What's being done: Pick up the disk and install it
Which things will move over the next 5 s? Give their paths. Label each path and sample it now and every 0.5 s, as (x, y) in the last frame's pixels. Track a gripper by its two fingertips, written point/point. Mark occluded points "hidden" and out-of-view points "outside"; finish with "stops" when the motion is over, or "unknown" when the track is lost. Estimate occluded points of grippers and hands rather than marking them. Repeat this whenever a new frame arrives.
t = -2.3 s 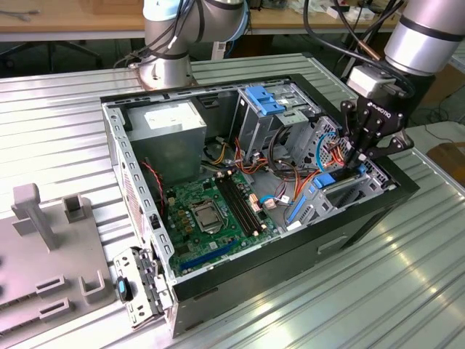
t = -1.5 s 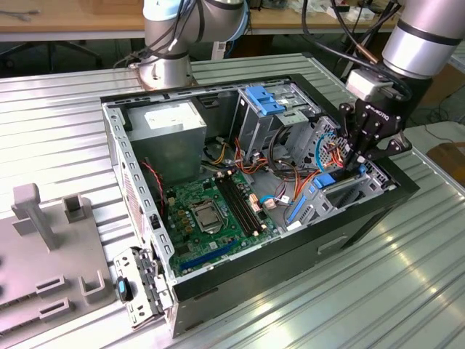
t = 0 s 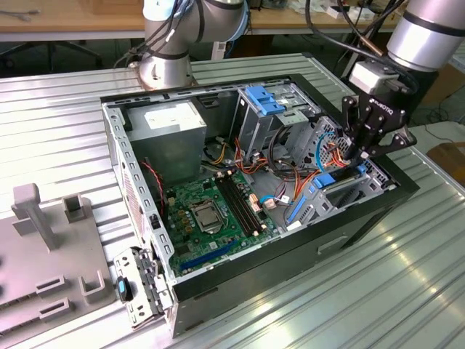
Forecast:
gripper: (350, 157)/(356, 163) (352, 155)/(357, 160) (354, 157)/(355, 158) (355, 157)/(355, 158) (355, 157)/(355, 158) (355, 157)/(355, 157) (359, 151)/(359, 152) (364, 144)/(364, 144) (367, 140)/(367, 140) (366, 140)/(366, 140) (361, 137)/(361, 137)

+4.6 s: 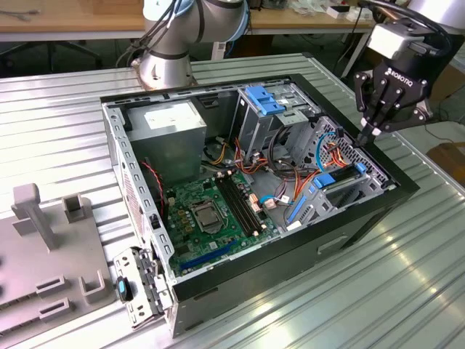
gripper: (365, 140)/(365, 140) (360, 136)/(360, 136) (352, 128)/(352, 129) (350, 127)/(351, 127) (347, 125)/(348, 125) (346, 124)/(346, 124) (346, 125)/(346, 125) (346, 125)/(346, 125) (343, 123)/(349, 127) (342, 122)/(349, 126) (345, 124)/(354, 128)

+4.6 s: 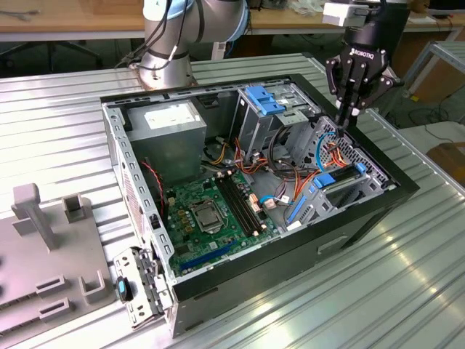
gripper: (343, 123)/(349, 126) (345, 124)/(355, 128) (343, 123)/(356, 129) (341, 123)/(354, 128) (337, 123)/(350, 128) (332, 120)/(344, 125) (337, 122)/(350, 125) (335, 124)/(348, 127) stops

